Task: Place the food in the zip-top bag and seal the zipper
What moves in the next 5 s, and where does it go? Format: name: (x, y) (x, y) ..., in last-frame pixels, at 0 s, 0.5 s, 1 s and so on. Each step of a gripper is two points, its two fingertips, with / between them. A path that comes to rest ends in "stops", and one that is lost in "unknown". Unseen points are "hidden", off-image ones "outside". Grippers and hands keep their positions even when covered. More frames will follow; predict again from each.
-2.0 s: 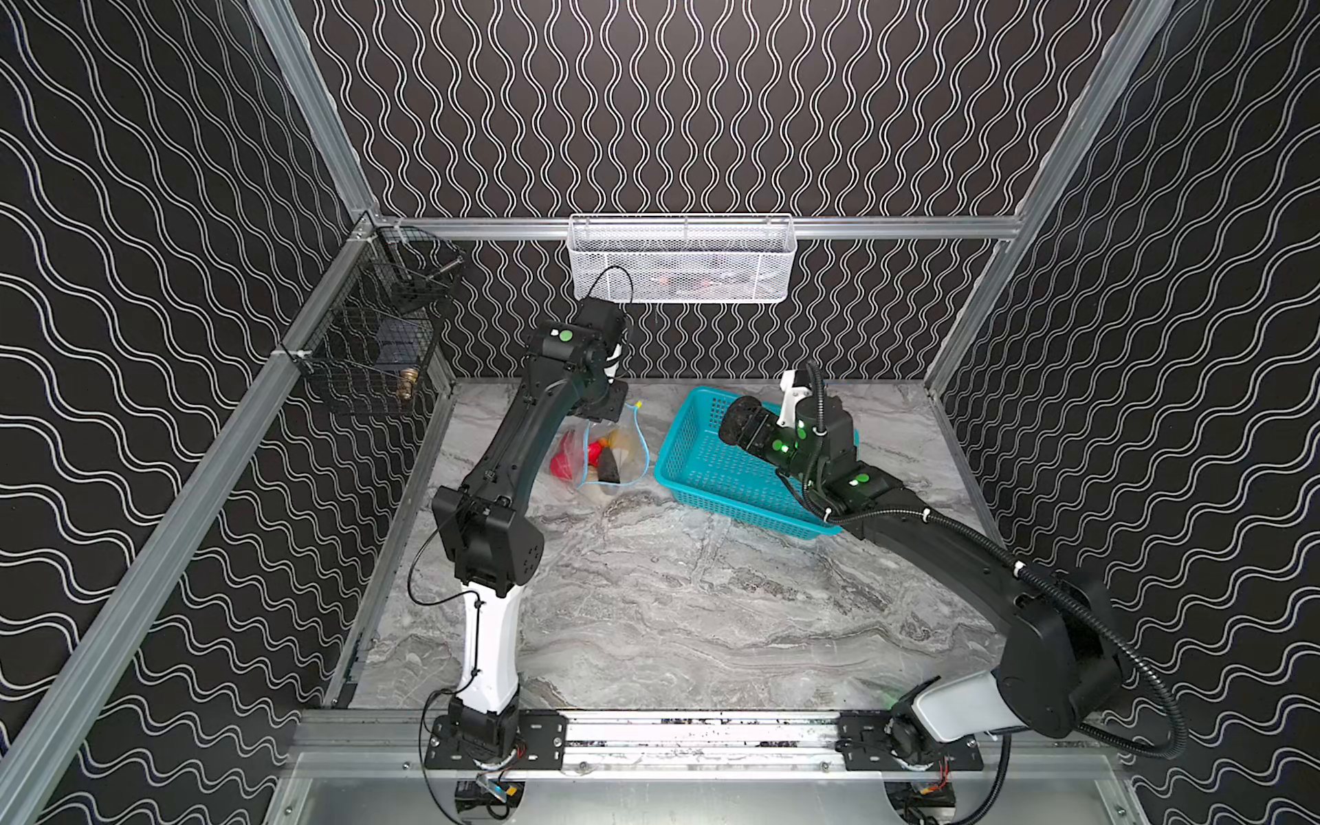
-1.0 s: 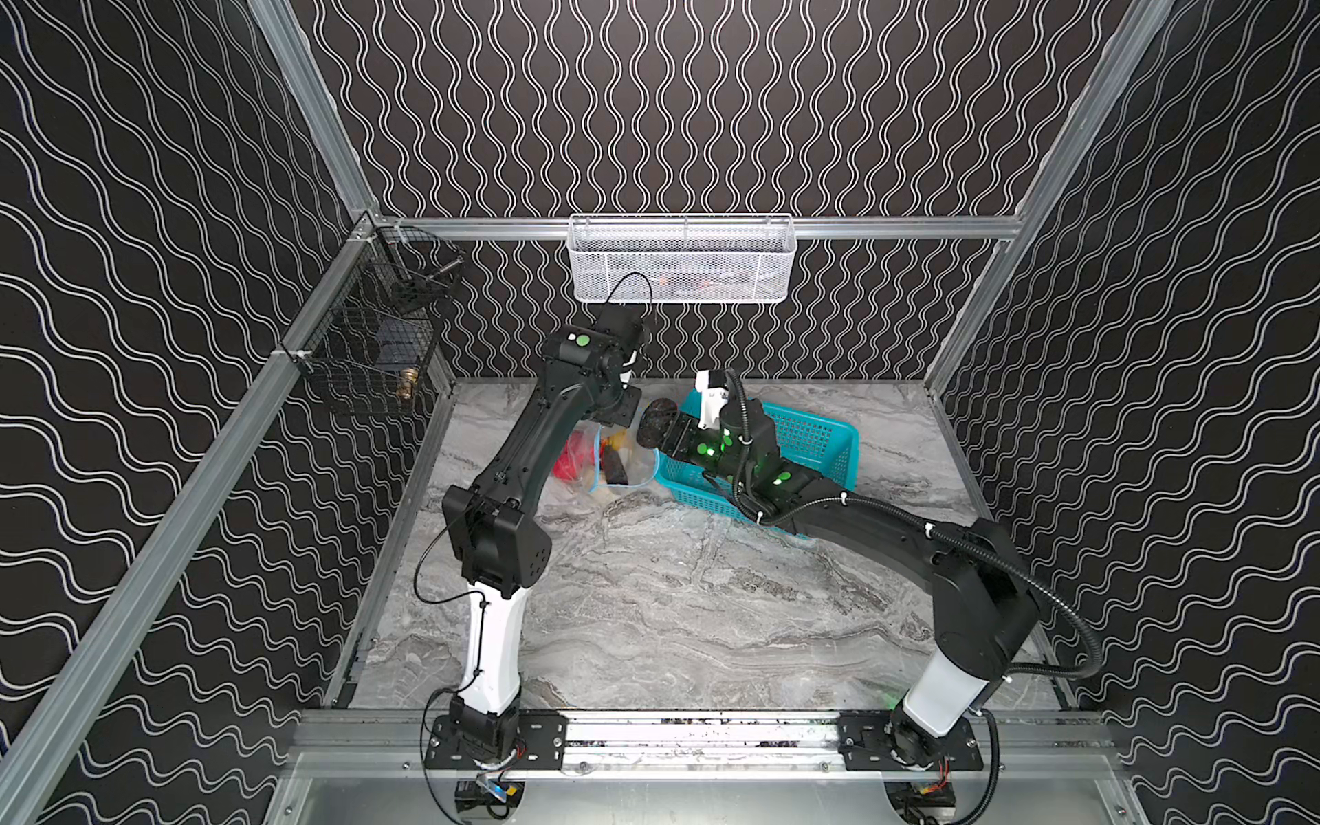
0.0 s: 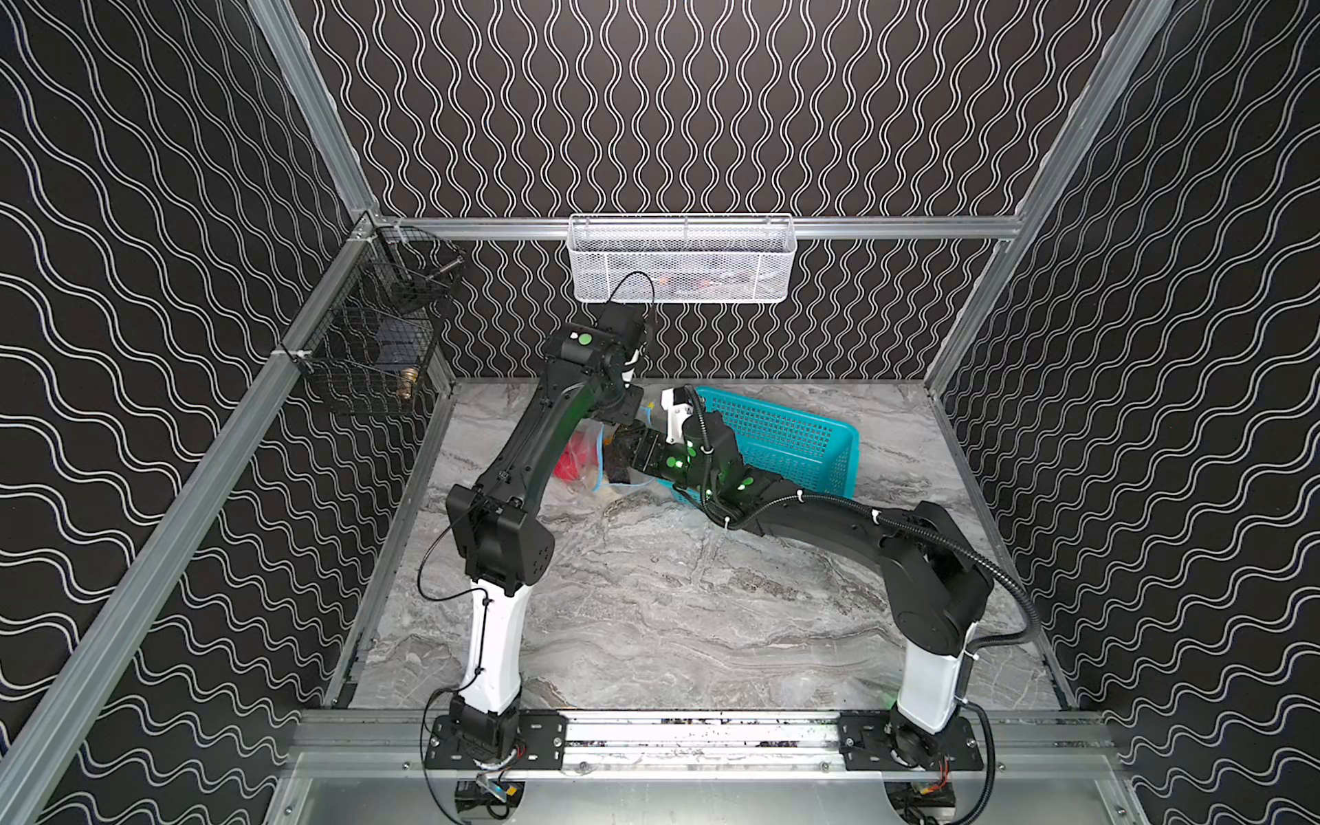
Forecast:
clear zip-top bag with food: (602, 448) (602, 450) (602, 450) (608, 452) (614, 455) (620, 457) (625, 458) (627, 459) (629, 460) (620, 453) (607, 447)
dark toy vegetable: (621, 448) (621, 458) (621, 462) (626, 469) (632, 472) (637, 475) (641, 477) (642, 478) (643, 478) (636, 466) (623, 466)
left gripper: (617, 425)/(625, 425) (617, 425)/(625, 425) (617, 425)/(625, 425) (621, 428)/(629, 428) (629, 434)/(637, 434) (638, 439)/(646, 439) (644, 442)/(652, 442) (647, 443)/(656, 443) (650, 443)/(658, 443) (620, 427)/(631, 418) (573, 400)/(584, 383)
right gripper: (613, 458)/(623, 433) (610, 464)/(619, 437) (617, 466)/(625, 435) (636, 431)/(646, 407) (650, 430)/(659, 410) (665, 429)/(671, 413) (670, 430)/(676, 416) (670, 432)/(676, 419) (669, 432)/(675, 422) (654, 411)/(659, 404) (637, 390)/(641, 384)

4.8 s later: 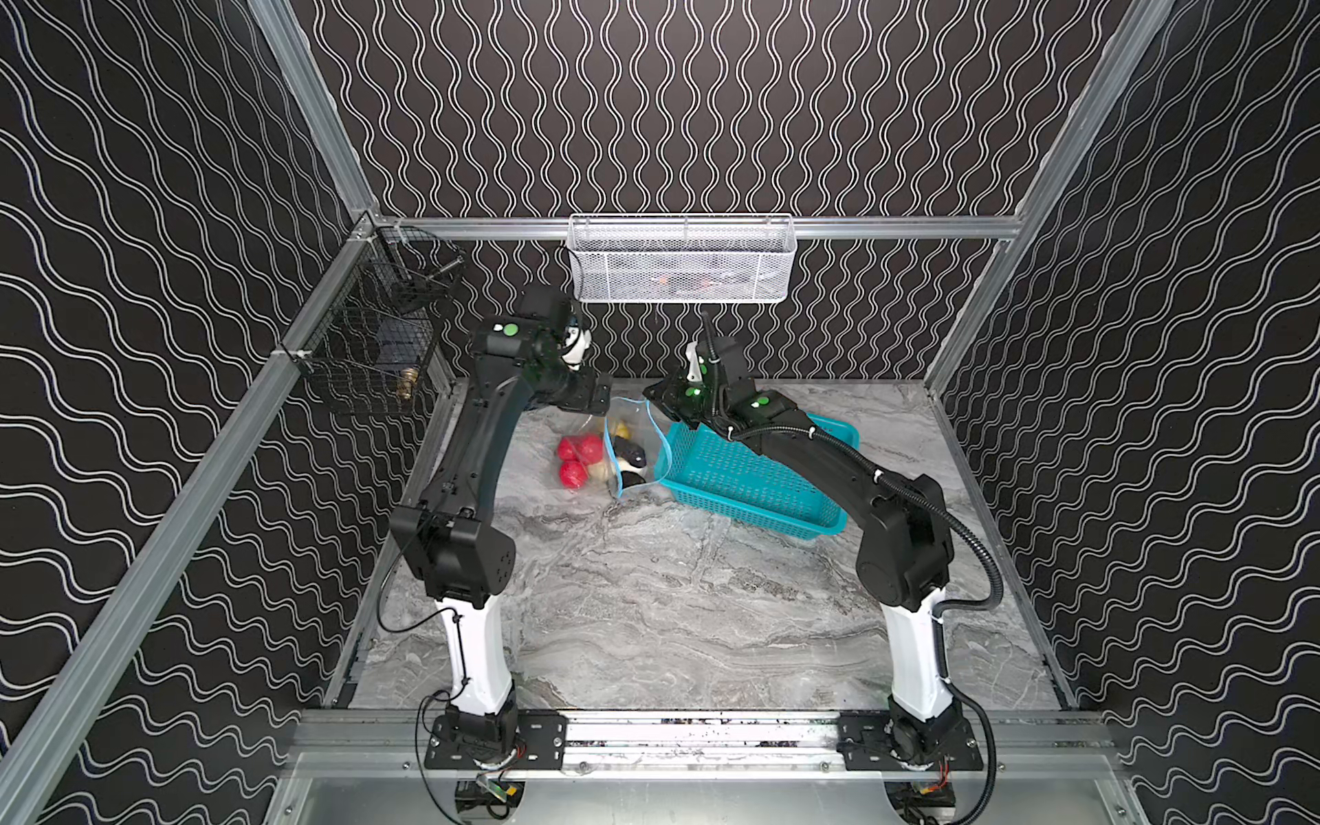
dark toy vegetable: (631, 456) (615, 477) (613, 481) (607, 485) (607, 484) (607, 483) (609, 485) (612, 486) (618, 482) stops
left gripper: (598, 415)/(610, 398) (549, 387)/(559, 368) (553, 395)/(569, 376) (566, 408)/(590, 388) (592, 411)/(609, 393) (617, 409)/(625, 393) (619, 395)/(625, 387) (621, 388)/(625, 382) (622, 380)/(626, 374) stops
right gripper: (643, 396)/(648, 390) (630, 384)/(634, 377) (627, 384)/(631, 378) (625, 386)/(629, 379) (622, 384)/(626, 378) (619, 382)/(623, 375) (621, 382)/(625, 375) (624, 381)/(628, 375) (627, 379)/(631, 372) stops

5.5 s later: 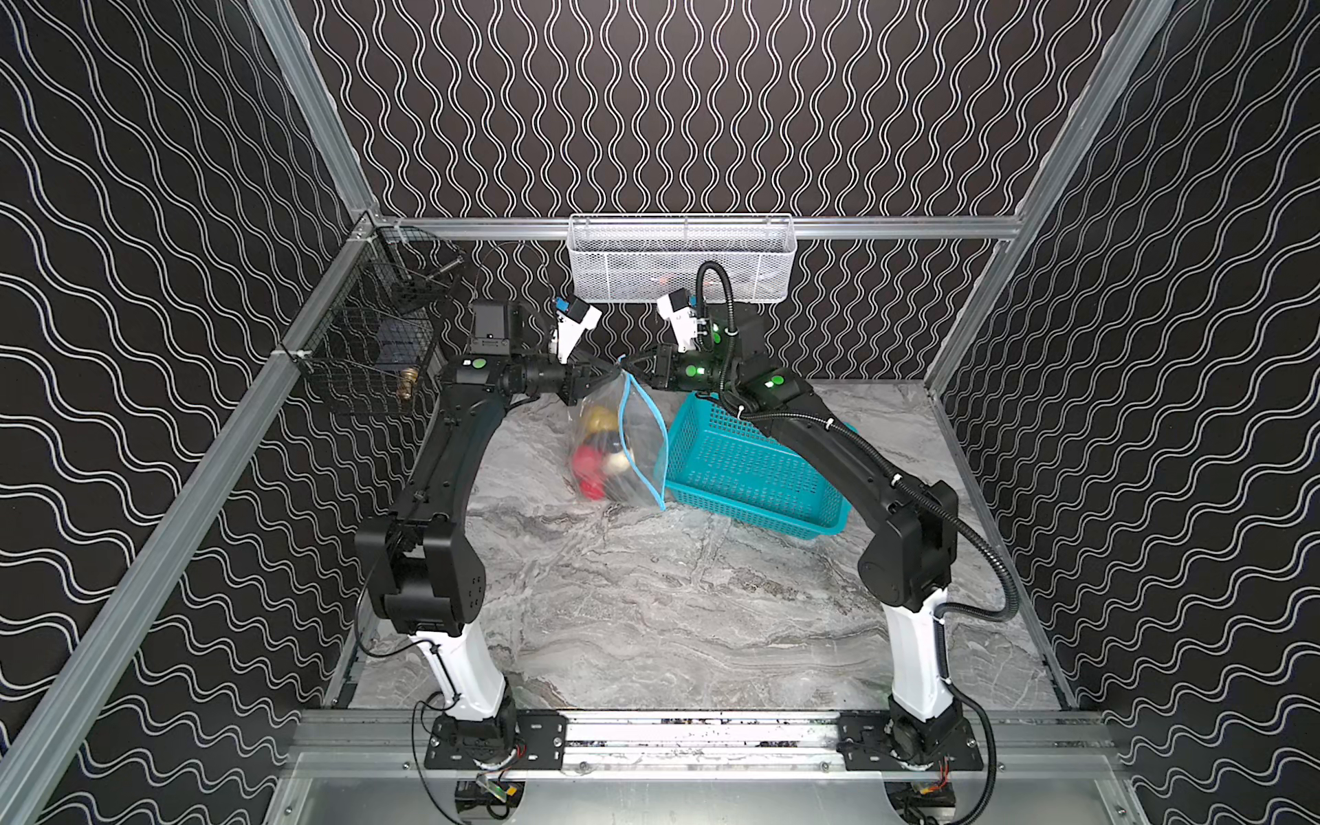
right gripper: (625, 373)/(627, 361) (625, 373)/(627, 363) (622, 373)/(625, 363) (621, 373)/(623, 364) (619, 375)/(622, 367) (621, 390)/(625, 382) (623, 397)/(628, 388) (620, 396)/(624, 388) (617, 397)/(621, 388) stops

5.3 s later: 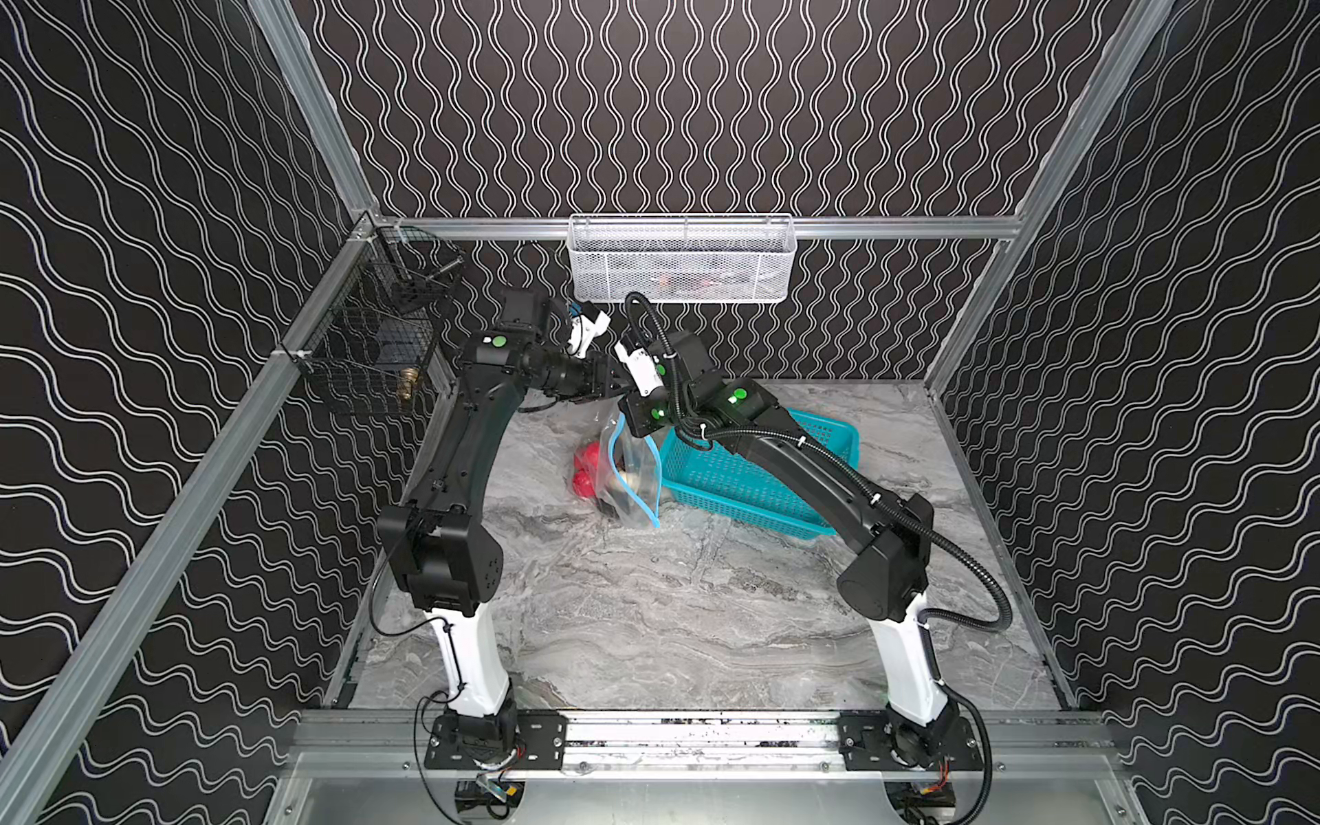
left gripper: (619, 392)/(625, 377) (617, 401)/(625, 386) (606, 401)/(620, 382) (600, 414)/(617, 398) (608, 427)/(620, 414) (615, 432)/(624, 420) (615, 425)/(624, 414) (616, 413)/(624, 403) (617, 407)/(625, 397) (614, 419)/(624, 408) (614, 426)/(623, 416)

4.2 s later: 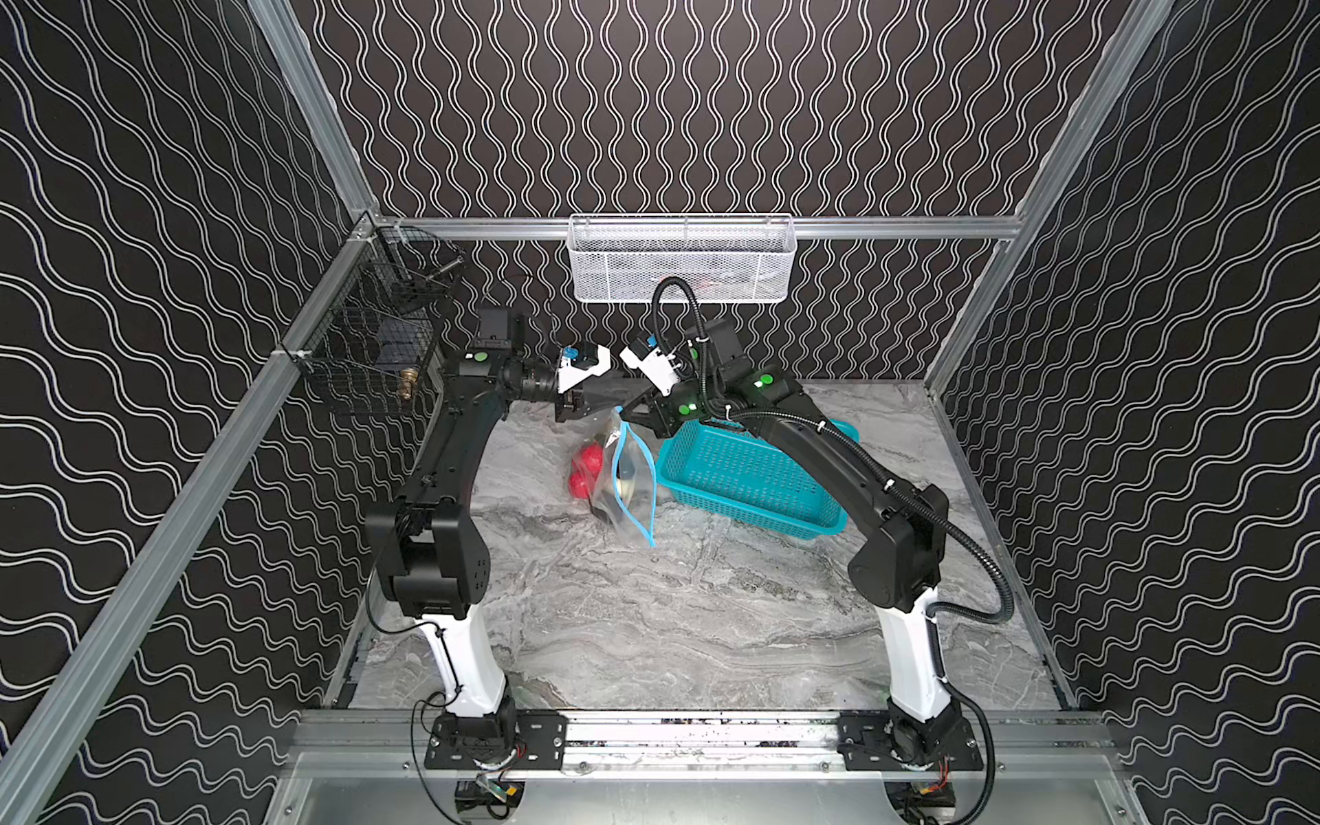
clear zip-top bag with food: (613, 472) (610, 481) (610, 482) (610, 484) (610, 481) (613, 467) (613, 450) (608, 431) (592, 415) (578, 409) (569, 445)
dark toy vegetable: (604, 505) (602, 507) (602, 508) (602, 509) (601, 509) (605, 504) (610, 493) (610, 478) (613, 457) (614, 445) (613, 476)
left gripper: (617, 406)/(625, 396) (613, 427)/(623, 417) (614, 425)/(624, 416) (616, 423)/(625, 415) (619, 414)/(626, 407) (621, 395)/(626, 389) (613, 373)/(618, 367) (604, 357)/(608, 351) (585, 341)/(590, 335) (564, 332)/(571, 326) (540, 351)/(547, 344)
right gripper: (619, 417)/(623, 408) (621, 419)/(625, 410) (622, 421)/(626, 412) (623, 422)/(627, 414) (624, 420)/(628, 412) (627, 419)/(632, 410) (632, 420)/(636, 413) (641, 433)/(646, 425) (651, 442)/(655, 434) stops

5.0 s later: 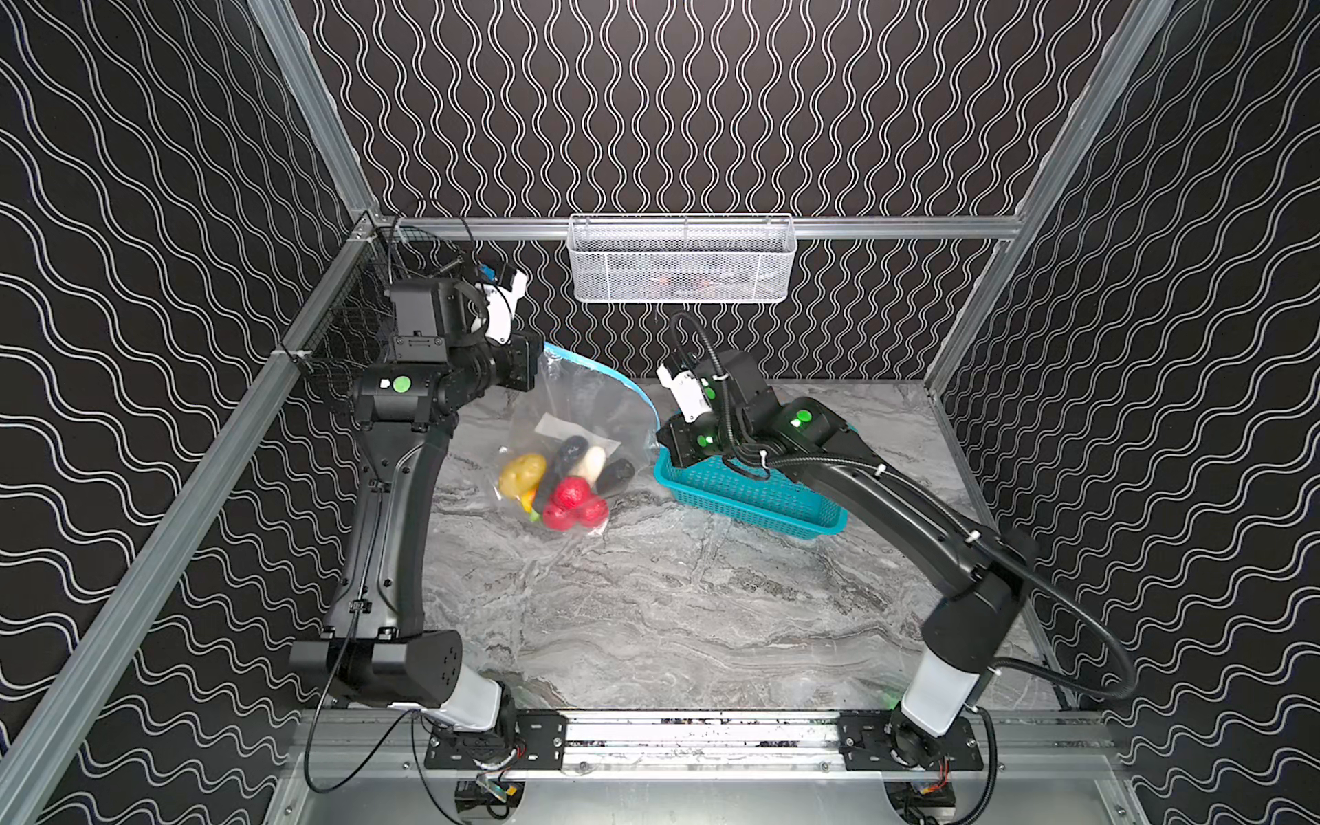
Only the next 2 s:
clear zip-top bag with food: (569, 445) (600, 454) (608, 454) stops
dark toy vegetable: (613, 476) (631, 495) stops
left gripper: (540, 351)/(547, 344) (553, 404)/(555, 386) (542, 423)/(544, 400) (551, 532)/(551, 509) (557, 528)/(557, 501)
right gripper: (656, 439)/(660, 431) (637, 419)/(641, 402) (716, 404)/(714, 379) (821, 524)/(833, 491) (856, 547)/(877, 516)

